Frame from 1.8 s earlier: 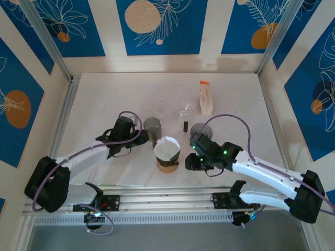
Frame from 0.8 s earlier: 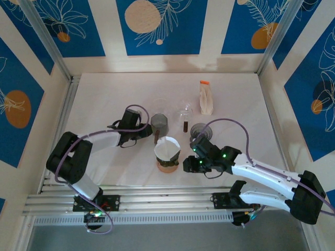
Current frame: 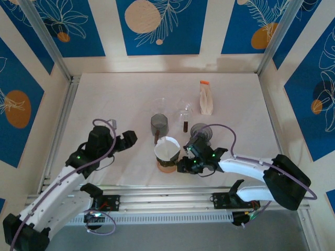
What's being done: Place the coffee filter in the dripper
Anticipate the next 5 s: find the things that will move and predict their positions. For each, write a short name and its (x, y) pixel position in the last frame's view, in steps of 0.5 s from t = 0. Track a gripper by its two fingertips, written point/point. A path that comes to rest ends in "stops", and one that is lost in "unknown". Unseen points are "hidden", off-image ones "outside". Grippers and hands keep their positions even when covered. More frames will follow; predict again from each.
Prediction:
orange mug with lined green dripper: (167, 155) (161, 151) (152, 146) (144, 140) (137, 135) (130, 127) (126, 122) stops
robot's left gripper: (122, 140)/(135, 135) (115, 143)/(129, 138) (110, 145)/(124, 139) (106, 146)/(120, 141) (103, 146)/(118, 142) (100, 146)/(115, 142) (99, 147)/(115, 142) (99, 147)/(115, 142) (103, 150)/(120, 144) (106, 151)/(122, 146) (106, 151)/(122, 146)
robot's right gripper: (178, 169)/(182, 170) (173, 168)/(176, 168) (160, 162)/(163, 162) (152, 158)/(154, 158) (144, 152)/(146, 152) (136, 145)/(139, 145) (131, 138)/(135, 139) (136, 147)/(144, 147) (153, 141)/(164, 142) (158, 125)/(169, 127) (161, 121)/(170, 123)

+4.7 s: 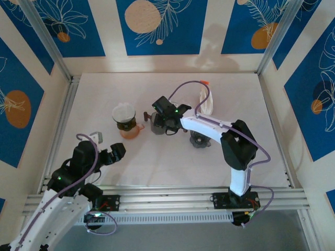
gray glass pitcher with wooden handle: (158, 122) (159, 123) (162, 137) (165, 149) (165, 157) (165, 159) stops
gray ribbed dripper: (200, 135) (200, 135) (200, 135) (200, 135) (200, 135) (200, 135) (200, 135) (200, 135) (203, 135) (196, 132) (178, 139)
robot's right gripper: (159, 122)/(169, 125) (164, 122)/(169, 124) (172, 130)/(173, 130) (174, 146)/(175, 145) (170, 153)/(175, 151) (182, 142)/(193, 141) (208, 133)/(217, 136) (208, 136)/(211, 137) (212, 137)/(213, 137) (211, 130)/(212, 130) (187, 138)/(188, 139)

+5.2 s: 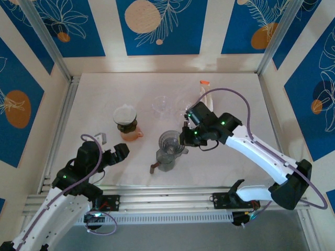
gray ribbed dripper: (172, 144) (168, 147) (166, 149) stops
robot's right gripper: (181, 142)/(182, 142) (174, 145)/(175, 145) (174, 146)/(175, 146) (174, 147)/(175, 147) (173, 145)/(183, 145) (195, 117)/(202, 119) (204, 97)/(208, 97) (205, 93)/(208, 93) stops

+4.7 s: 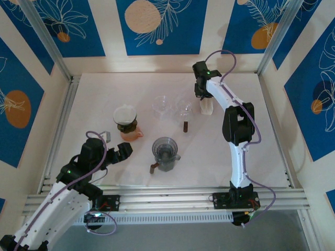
white paper coffee filter: (205, 99) (204, 99) (197, 103) (191, 107) (179, 139) (170, 152) (164, 147) stops
robot's left gripper: (116, 152)/(130, 147) (116, 152)/(130, 147) (116, 152)/(130, 147) (115, 152)/(130, 146) (116, 152)/(131, 147) (117, 152)/(132, 147) (121, 151)/(135, 147) (135, 142)/(146, 139) (140, 140)/(149, 138) (143, 141)/(153, 140) (146, 145)/(155, 145)
robot's right gripper: (204, 94)/(207, 94) (205, 93)/(205, 93) (206, 84)/(206, 84) (197, 101)/(198, 101) (184, 132)/(184, 132) (175, 143)/(176, 143) (173, 142)/(173, 142) (167, 137)/(176, 138) (172, 141)/(181, 140) (173, 142)/(174, 142) (173, 142)/(174, 142)

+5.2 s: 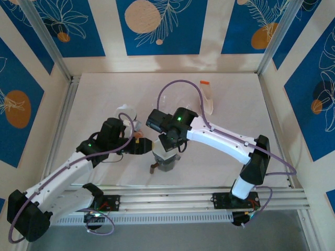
robot's right gripper: (173, 142)/(174, 142) (170, 140)/(176, 137) (174, 142)/(175, 142) (170, 142)/(181, 137) (167, 149)/(179, 145) (166, 152)/(178, 148) (167, 153)/(178, 149) (167, 153)/(178, 149) (167, 153)/(178, 149) (167, 145)/(179, 141) (176, 146)/(186, 143)

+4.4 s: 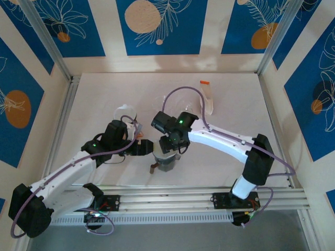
clear glass pitcher with wooden handle: (184, 113) (184, 113) (184, 113) (184, 113) (184, 113) (184, 113) (184, 113) (185, 114) (188, 119) (202, 137) (206, 142)
robot's left gripper: (144, 148)/(154, 148) (145, 148)/(155, 148) (144, 148)/(155, 148) (143, 144)/(155, 143) (137, 153)/(148, 153) (135, 165)/(147, 164) (137, 165)/(148, 164) (137, 165)/(148, 163) (137, 165)/(148, 163) (140, 171)/(150, 171) (142, 173)/(152, 177)
robot's right gripper: (167, 148)/(179, 144) (174, 144)/(185, 141) (176, 146)/(188, 142) (177, 142)/(189, 139) (187, 152)/(199, 150) (189, 147)/(200, 148) (183, 122)/(193, 123) (184, 119)/(189, 119) (186, 124)/(189, 124) (201, 142)/(205, 142) (206, 147)/(210, 147)

